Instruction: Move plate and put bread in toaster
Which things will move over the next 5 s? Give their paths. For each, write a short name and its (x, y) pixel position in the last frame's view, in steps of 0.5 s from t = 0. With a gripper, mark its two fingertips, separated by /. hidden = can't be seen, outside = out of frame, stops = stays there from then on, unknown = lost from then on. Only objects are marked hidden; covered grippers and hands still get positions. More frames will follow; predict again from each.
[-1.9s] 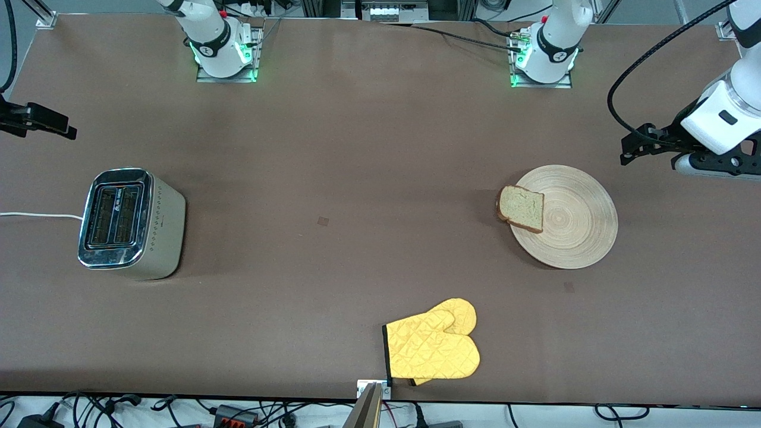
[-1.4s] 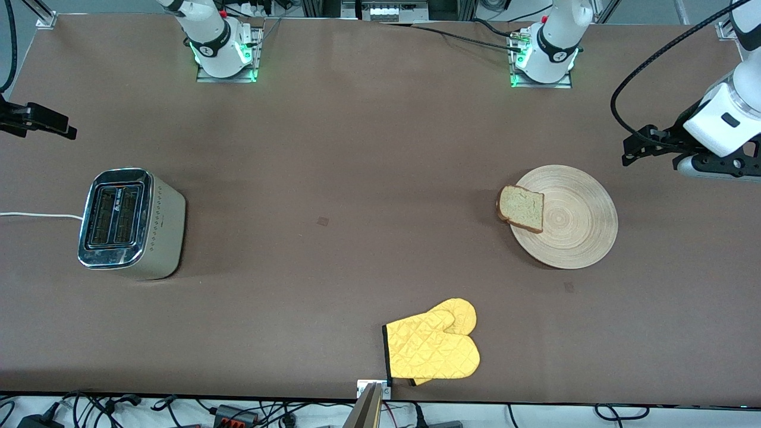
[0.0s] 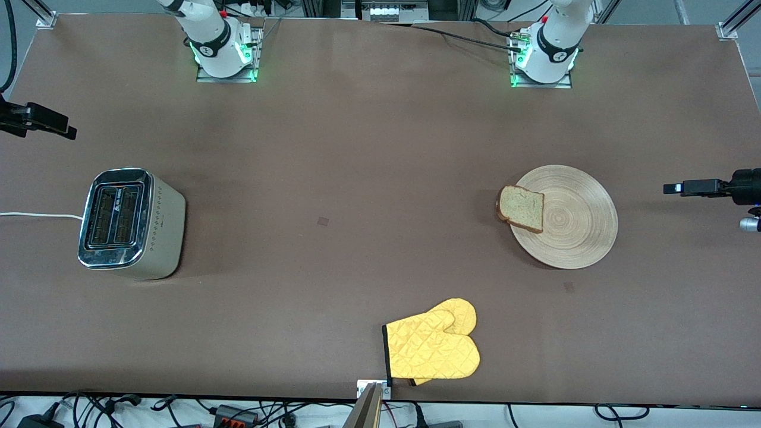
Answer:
round wooden plate: (564, 216) (564, 216) (563, 216) (560, 213) (557, 209) (517, 221) (434, 229) (355, 228) (336, 218) stops
slice of bread: (521, 208) (521, 208) (520, 207) (516, 205) (513, 202) (473, 211) (388, 221) (309, 225) (293, 218) stops
robot's left gripper: (663, 189)/(679, 192) (643, 202)/(652, 209) (612, 207)/(615, 213) (593, 212)/(594, 215) (590, 208)/(590, 209) (553, 222)/(553, 223) (472, 230)/(473, 232) (383, 220)/(384, 221) (369, 212)/(371, 212) (367, 212)/(374, 215) (414, 221)/(424, 233)

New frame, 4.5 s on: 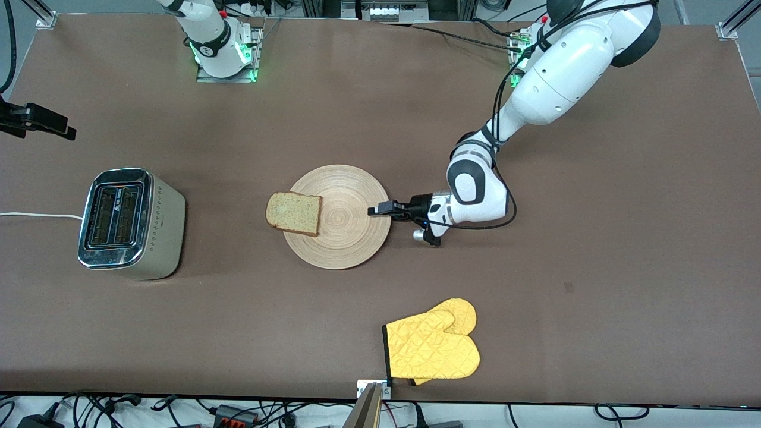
robot's left gripper: (368, 213)/(375, 216) (419, 221)/(429, 234) (503, 210)/(512, 229) (558, 201)/(583, 223) (605, 186)/(649, 205) (642, 179)/(691, 181) (638, 169)/(687, 171) stops
robot's right gripper: (27, 133)/(72, 135) (28, 134)/(73, 136) (35, 138)/(79, 139) (111, 154)/(143, 153) (155, 178)/(184, 179) (199, 178)/(227, 178) (224, 194)/(245, 193) (237, 202)/(257, 201) (252, 209)/(270, 204) (259, 213)/(276, 208) (265, 216)/(280, 212)

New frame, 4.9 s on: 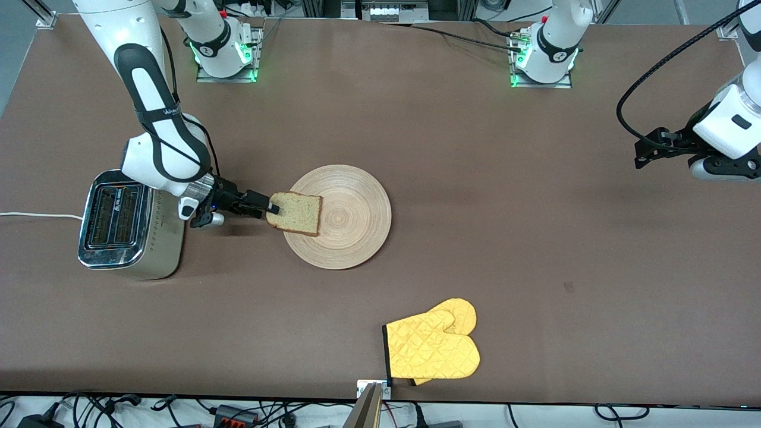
slice of bread: (294, 213) (294, 213) (294, 213) (292, 217) (291, 222) (284, 225) (260, 218) (213, 203) (149, 192) (107, 194) (114, 209)
robot's right gripper: (262, 215)/(278, 211) (267, 216)/(281, 213) (276, 216)/(283, 214) (279, 216)/(281, 216) (277, 223)/(278, 223) (270, 226)/(272, 226) (250, 223)/(252, 223) (199, 208)/(202, 207) (133, 193)/(138, 193) (86, 196)/(92, 195) (96, 216)/(101, 215)

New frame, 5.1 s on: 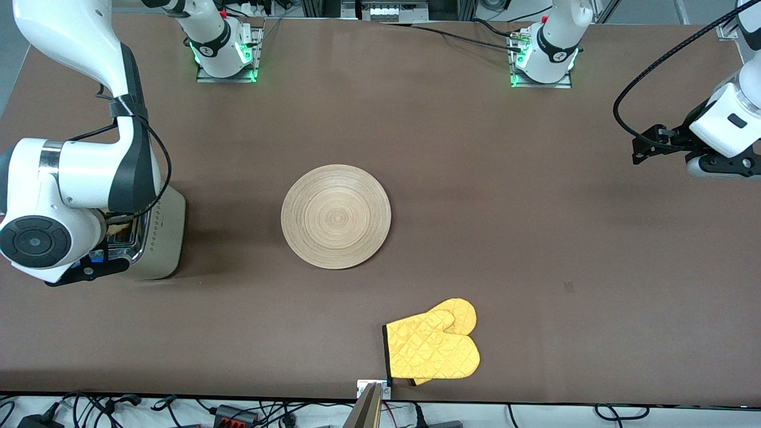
robot's right gripper: (96, 219)/(102, 219) (106, 223)/(111, 222) (98, 223)/(123, 223) (67, 204)/(113, 203) (59, 187)/(106, 185) (52, 169)/(99, 168) (37, 169)/(84, 169) (39, 136)/(81, 140) (49, 133)/(91, 137) (34, 137)/(80, 143) (38, 150)/(85, 154)

